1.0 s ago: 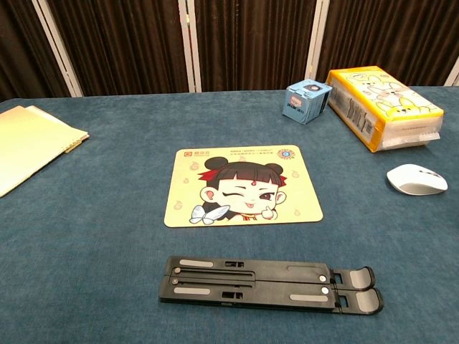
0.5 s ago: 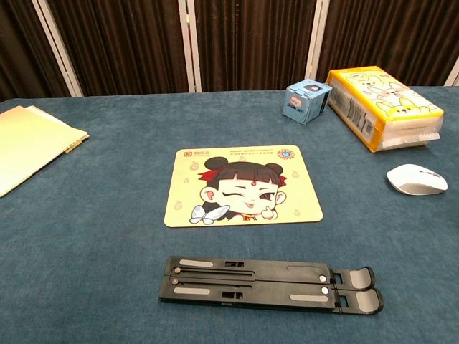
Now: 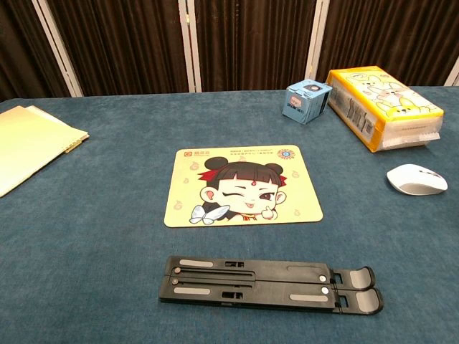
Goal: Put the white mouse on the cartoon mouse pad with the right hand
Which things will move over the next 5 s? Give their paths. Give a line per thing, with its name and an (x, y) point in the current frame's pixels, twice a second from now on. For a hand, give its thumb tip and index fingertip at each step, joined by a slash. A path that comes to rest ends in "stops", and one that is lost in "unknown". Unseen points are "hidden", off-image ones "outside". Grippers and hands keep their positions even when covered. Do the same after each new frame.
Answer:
white computer mouse: (417, 180) (417, 180) (417, 180) (417, 180) (418, 181) (397, 173) (335, 150) (270, 147) (233, 180) (221, 195) (223, 190)
five-fingered robot hand: outside (458, 217)/(454, 165) (449, 212)/(437, 163) (427, 203)/(413, 161) (413, 198)/(403, 165) (391, 188)/(382, 157) (331, 166)/(318, 135) (274, 166)/(250, 138) (242, 195)/(212, 174) (233, 206)/(199, 193) (238, 198)/(203, 189)

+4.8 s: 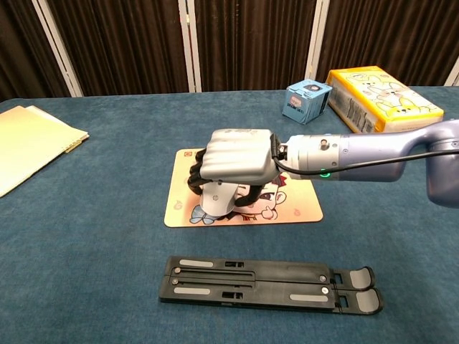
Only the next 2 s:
white computer mouse: (220, 194) (228, 184) (240, 173) stops
five-fingered robot hand: (235, 204)/(199, 193) (243, 191)/(207, 183) (255, 183)/(211, 173) (258, 174)/(208, 166) (273, 166)/(223, 149)

